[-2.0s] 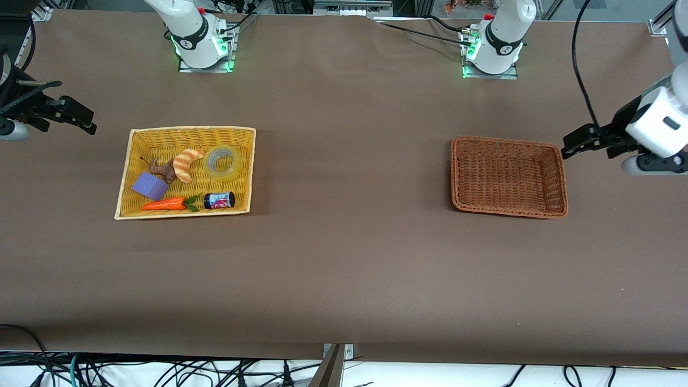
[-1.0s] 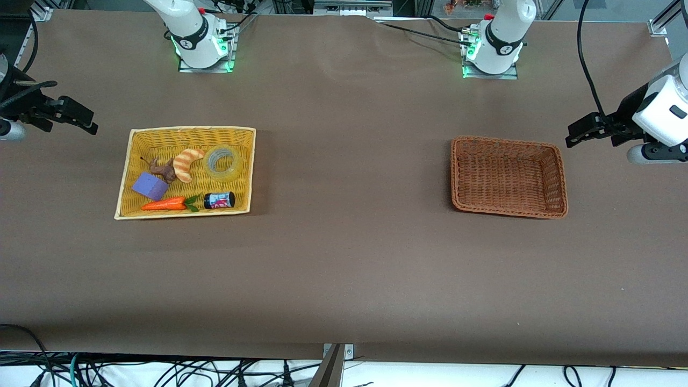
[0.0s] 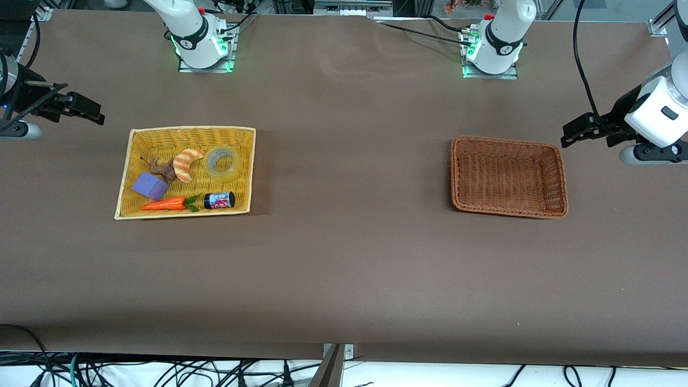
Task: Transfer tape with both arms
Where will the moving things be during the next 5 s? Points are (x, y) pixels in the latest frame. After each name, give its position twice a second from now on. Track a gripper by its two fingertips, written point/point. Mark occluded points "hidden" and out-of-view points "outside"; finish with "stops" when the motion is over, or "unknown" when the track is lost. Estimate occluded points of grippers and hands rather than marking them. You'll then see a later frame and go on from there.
yellow tape roll: (222, 162) (222, 162) (222, 162) (222, 162) (224, 164) (226, 163) (250, 159) (320, 167) (371, 173) stops
robot's left gripper: (564, 143)/(605, 142) (563, 143)/(605, 143) (563, 143)/(604, 143) (563, 143)/(604, 143) (563, 143)/(604, 143) (563, 143)/(604, 143) (564, 144)/(605, 143) (536, 155)/(575, 156) (485, 192)/(518, 192) (425, 190)/(454, 188) (384, 178)/(412, 174)
robot's right gripper: (60, 118)/(101, 121) (72, 124)/(112, 124) (142, 159)/(174, 148) (187, 170)/(213, 159) (203, 174)/(217, 168) (201, 171)/(207, 168) (226, 158)/(233, 156) (325, 164)/(332, 164) (344, 176)/(362, 177) (247, 177)/(280, 178) (114, 175)/(153, 171)

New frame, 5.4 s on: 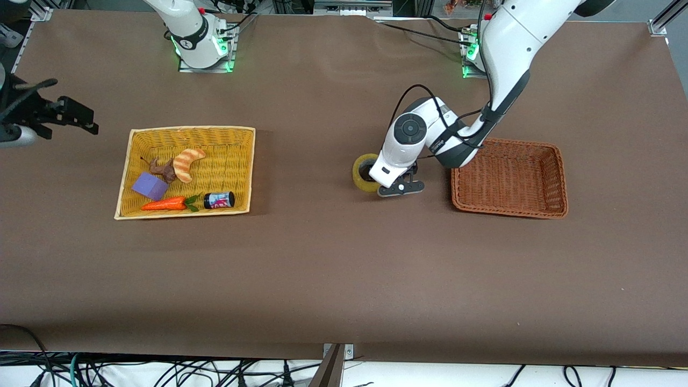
yellow tape roll: (370, 172) (370, 172) (367, 173) (370, 180) (415, 177) (465, 172) (499, 171) (504, 175) (498, 177) stops
robot's left gripper: (373, 178)/(400, 175) (368, 177)/(395, 174) (368, 173)/(385, 171) (377, 176)/(383, 175) (425, 177)/(432, 177) (488, 174)/(496, 176) (522, 176)/(529, 178) (516, 180)/(523, 183) (510, 183)/(516, 185) (511, 179)/(530, 187) (539, 159)/(575, 163)
robot's right gripper: (53, 136)/(95, 132) (58, 128)/(100, 125) (46, 126)/(88, 126) stops

